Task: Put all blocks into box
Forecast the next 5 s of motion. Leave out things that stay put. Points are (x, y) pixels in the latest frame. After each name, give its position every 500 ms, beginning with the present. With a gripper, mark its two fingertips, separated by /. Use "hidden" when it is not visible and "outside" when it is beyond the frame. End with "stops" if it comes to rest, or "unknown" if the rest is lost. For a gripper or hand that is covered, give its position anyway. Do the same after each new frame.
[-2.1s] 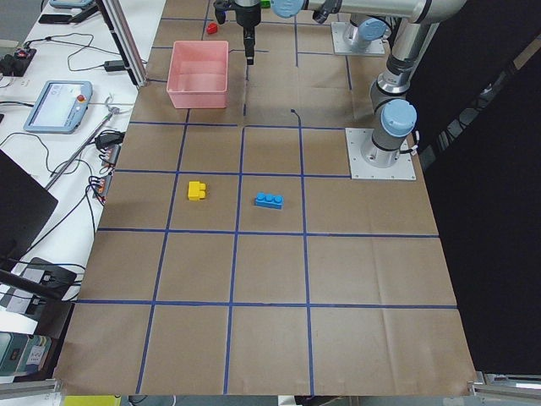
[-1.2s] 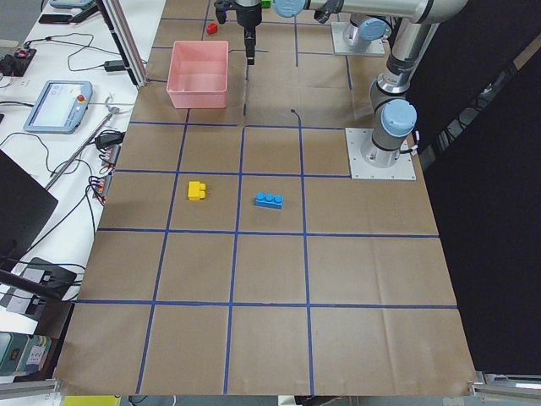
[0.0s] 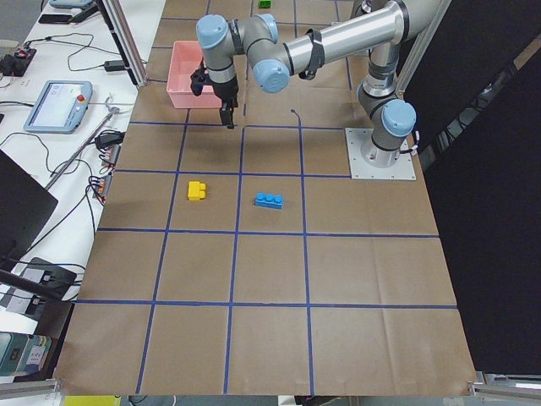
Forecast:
blue block: (269, 200) (269, 200) (269, 201) (269, 202) (267, 201) (238, 161) (208, 118) (203, 94) (199, 70) hidden hidden
robot's left gripper: (232, 129)/(236, 109) (235, 176)/(243, 156) (257, 200)/(265, 180) (262, 207)/(270, 188) (261, 203)/(265, 195) (228, 170)/(233, 164) (203, 115)/(208, 110) (194, 82)/(197, 76) (196, 72)/(198, 65) (189, 81)/(193, 66) (176, 118)/(183, 101)
robot's right gripper: outside outside outside outside outside outside (262, 4)/outside (265, 7)/outside (267, 6)/outside (268, 4)/outside outside

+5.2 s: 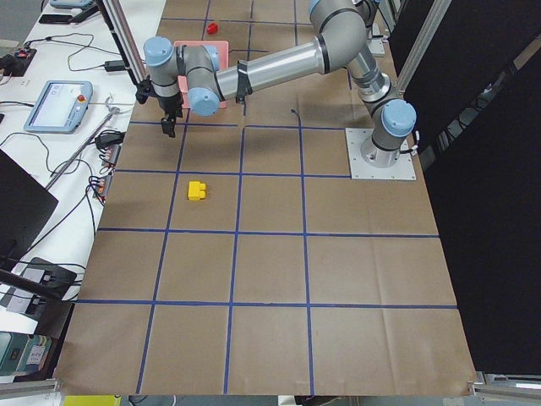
yellow block: (196, 190) (196, 190) (196, 190) (196, 191) (196, 192) (195, 182) (193, 170) (192, 138) (191, 98) (193, 74) (201, 80)
green block: hidden hidden (215, 11) (211, 26) (206, 52) (206, 61) (208, 68) stops
robot's left gripper: (173, 138)/(181, 120) (180, 173)/(194, 155) (187, 189)/(209, 179) (185, 196)/(208, 189) (187, 197)/(208, 191) (188, 197)/(204, 192) (187, 182)/(202, 176) (190, 145)/(203, 136) (187, 103)/(196, 93) (192, 78)/(198, 68) (199, 83)/(204, 73)
robot's right gripper: outside outside (225, 5)/outside (209, 37)/(212, 30) (207, 61)/(209, 54) (205, 57)/(209, 46) (203, 33)/(207, 23) (206, 20)/(203, 11) (210, 22)/(199, 15) (213, 29)/(202, 23) (217, 33)/(206, 28)

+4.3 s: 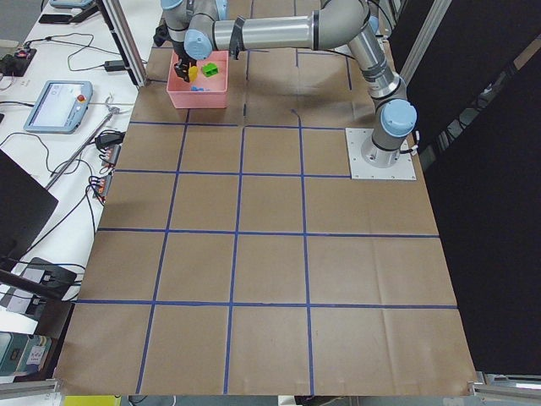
yellow block: (190, 72) (198, 78) (206, 82) (212, 83) (217, 84) stops
red block: hidden hidden hidden hidden hidden (203, 19) (205, 47) (198, 64) (191, 79) stops
robot's left gripper: (188, 82)/(195, 72) (196, 81)/(201, 71) (200, 82)/(208, 69) (205, 73)/(213, 58) (219, 63)/(226, 47) (241, 62)/(246, 46) (249, 63)/(253, 46) stops
robot's right gripper: (211, 26)/(199, 20) (217, 32)/(206, 27) (216, 34)/(208, 30) (212, 31)/(208, 28) (204, 18)/(201, 15) (201, 25)/(199, 21) (205, 54)/(205, 50) (204, 60)/(203, 51) (205, 38)/(205, 28) (226, 9)/outside outside

